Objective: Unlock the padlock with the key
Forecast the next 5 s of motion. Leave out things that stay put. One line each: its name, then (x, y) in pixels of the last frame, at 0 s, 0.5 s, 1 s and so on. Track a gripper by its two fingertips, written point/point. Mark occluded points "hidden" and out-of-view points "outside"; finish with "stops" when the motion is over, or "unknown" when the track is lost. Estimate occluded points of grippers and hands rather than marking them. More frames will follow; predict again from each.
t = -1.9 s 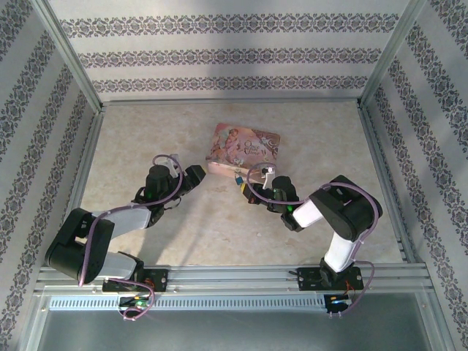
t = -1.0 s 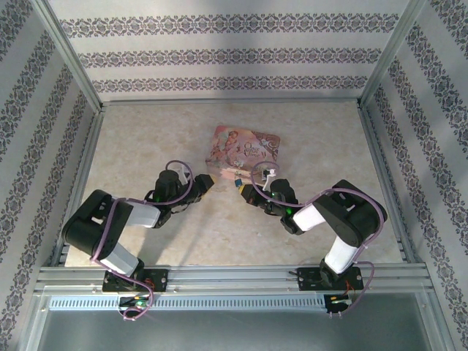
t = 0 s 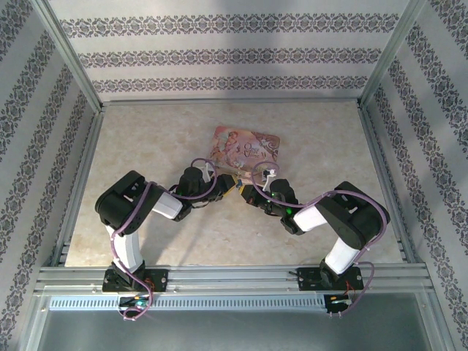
pink storybook box: (244, 154) (245, 154) (247, 154) (248, 152) (251, 154) (251, 155) (252, 157) stops
small blue padlock: (238, 182) (239, 182) (239, 182) (240, 180) (241, 181) (241, 180) (243, 178) (244, 178) stops
robot's left gripper: (233, 186)/(237, 182) (236, 183)/(239, 179) (237, 182)/(240, 178) (237, 180)/(239, 178) (238, 178)/(239, 177) (238, 178)/(239, 177) (240, 176)/(241, 175) stops
robot's right gripper: (241, 189)/(241, 189) (241, 189)/(241, 189) (241, 187)/(241, 187) (240, 185)/(240, 185) (242, 185)/(243, 186) (255, 182)/(260, 183) (248, 190)/(259, 181) (252, 196)/(259, 184) (249, 198)/(253, 190) (245, 193)/(249, 186) (242, 190)/(245, 183)

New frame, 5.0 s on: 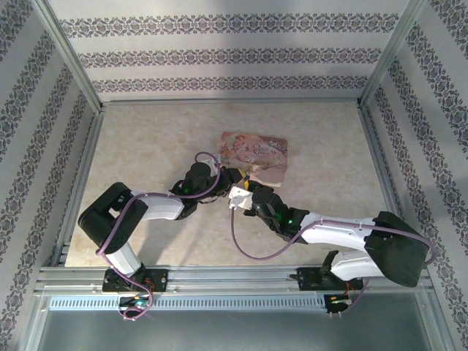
small blue padlock: (246, 177) (247, 176) (246, 175) (246, 173) (245, 175) (245, 181) (246, 183) (246, 185) (247, 185) (251, 185) (254, 185)
small silver key: (246, 183) (245, 183) (244, 182) hidden hidden hidden (244, 191) (244, 191) (246, 192) (249, 192) (253, 192)
robot's left gripper: (243, 175)/(244, 174) (244, 176)/(244, 175) (242, 175)/(243, 174) (243, 173)/(243, 172) (244, 173)/(244, 173) (243, 181)/(244, 181) (243, 182)/(244, 182) (242, 184)/(243, 184) (244, 184)/(245, 184) (248, 185)/(249, 185) (250, 194)/(253, 194)
robot's right gripper: (243, 190)/(246, 184) (243, 186)/(245, 183) (244, 182)/(244, 182) (245, 180)/(245, 180) (245, 181)/(245, 181) (245, 189)/(245, 189) (244, 194)/(251, 190) (255, 186)/(269, 180) (263, 162)/(278, 161) (256, 164)/(270, 164) (256, 164)/(270, 164)

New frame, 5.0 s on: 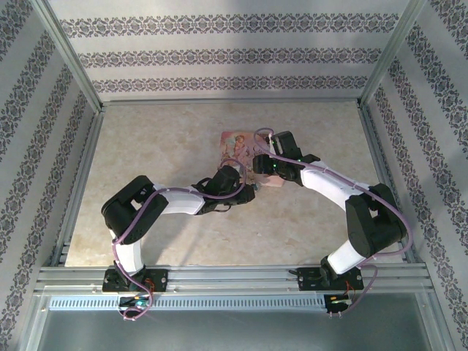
pink storybook box: (253, 159) (255, 158) (256, 157) (253, 154) (246, 149) stops
small blue padlock: (254, 185) (254, 185) (254, 185) (253, 182) (250, 176) (250, 176) (250, 176) (250, 176) (250, 176) (253, 176) (256, 176)
small silver key: (253, 192) (253, 192) (253, 192) (251, 188) (248, 182) (248, 183) (248, 183) (247, 183) (248, 183) (252, 183) (255, 184)
robot's left gripper: (250, 194)/(253, 194) (233, 175)/(245, 174) (197, 164)/(212, 158) (216, 161)/(225, 156) (216, 162)/(222, 158) (214, 172)/(222, 168) (213, 152)/(221, 149) (224, 143)/(231, 141) (225, 147)/(232, 145) (223, 150)/(230, 147) (225, 154)/(232, 152)
robot's right gripper: (256, 164)/(270, 164) (256, 161)/(273, 159) (273, 170)/(296, 173) (266, 170)/(287, 174) (261, 156)/(280, 159) (266, 153)/(286, 155) (254, 182)/(264, 183) (251, 178)/(257, 179) (249, 177)/(253, 178) (251, 176)/(252, 176) (257, 178)/(257, 178)

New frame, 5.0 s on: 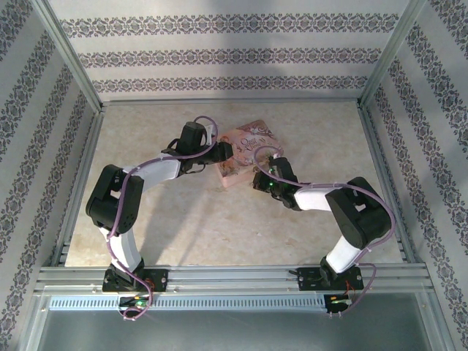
robot's right gripper: (257, 178)/(257, 178) (254, 177)/(258, 179) (258, 178)/(268, 181) (267, 175)/(276, 177) (260, 177)/(266, 179) (258, 177)/(263, 179) (255, 175)/(259, 177) (253, 174)/(255, 176) (255, 174)/(258, 176) (259, 170)/(264, 172) (256, 166)/(259, 168)

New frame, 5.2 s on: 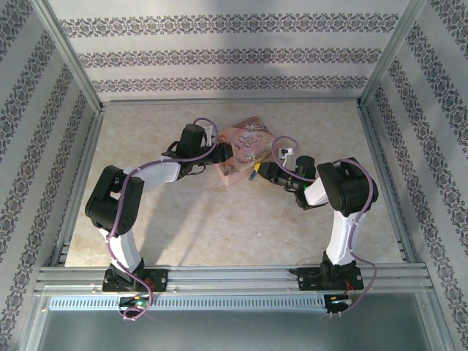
small blue padlock: (253, 174) (253, 173) (252, 174) (253, 174) (255, 172) (262, 169) (270, 164) (270, 180) (269, 196) (269, 213) (260, 229)
small silver key: (250, 179) (250, 179) (249, 180) (249, 180) (252, 175) (258, 172) (265, 167) (267, 185) (269, 203) (271, 221) (263, 236)
robot's left gripper: (225, 153)/(232, 152) (225, 153)/(232, 152) (225, 153)/(232, 152) (224, 153)/(232, 152) (224, 154)/(231, 152) (223, 154)/(231, 153) (209, 151)/(221, 148) (170, 157)/(190, 155) (141, 165)/(168, 161) (133, 166)/(161, 161) (132, 169)/(160, 163)
robot's right gripper: (255, 166)/(259, 168) (255, 167)/(258, 169) (254, 170)/(256, 172) (256, 171)/(256, 171) (260, 169)/(260, 169) (266, 166)/(266, 166) (275, 161)/(275, 161) (285, 160)/(285, 160) (283, 178)/(283, 178) (270, 208)/(270, 208) (259, 224)/(259, 224)

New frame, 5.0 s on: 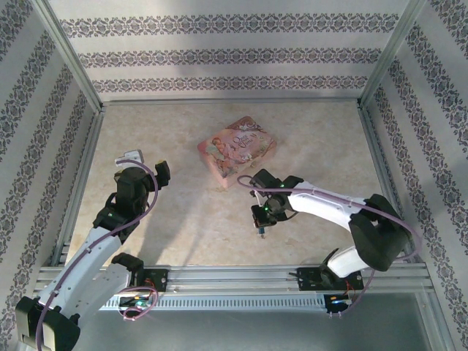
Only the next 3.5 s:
robot's left gripper: (132, 169)/(160, 163) (132, 170)/(160, 164) (131, 170)/(159, 164) (129, 174)/(157, 168) (128, 177)/(156, 171) (125, 174)/(152, 168) (128, 171)/(154, 166) (137, 167)/(162, 166)
robot's right gripper: (259, 225)/(259, 224) (253, 228)/(253, 228) (252, 218)/(258, 217) (287, 183)/(300, 183) (310, 180)/(337, 183) (310, 171)/(336, 174) (306, 166)/(330, 168) (305, 160)/(329, 161)

